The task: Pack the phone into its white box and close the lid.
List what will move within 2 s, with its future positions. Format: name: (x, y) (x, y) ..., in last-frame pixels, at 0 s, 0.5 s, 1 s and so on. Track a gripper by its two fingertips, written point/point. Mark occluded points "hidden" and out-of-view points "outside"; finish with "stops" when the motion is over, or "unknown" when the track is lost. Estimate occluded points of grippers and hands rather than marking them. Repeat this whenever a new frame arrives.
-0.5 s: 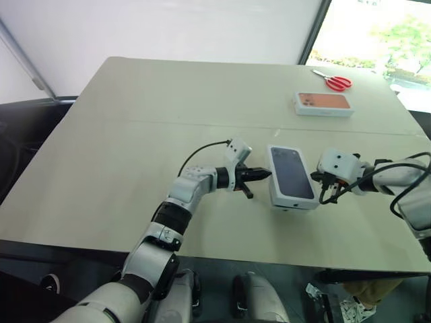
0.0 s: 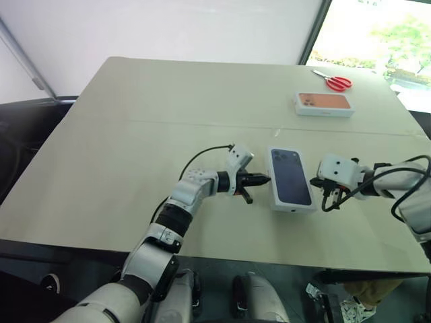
left gripper: (271, 179)/(267, 177) (269, 149)/(263, 149) (273, 170)/(267, 169) (251, 176)/(244, 170) (197, 163)/(184, 148)
right gripper: (310, 181)/(313, 182) (310, 143)/(314, 144) (306, 178)/(311, 178) (295, 184)/(302, 176) (280, 171)/(290, 148)

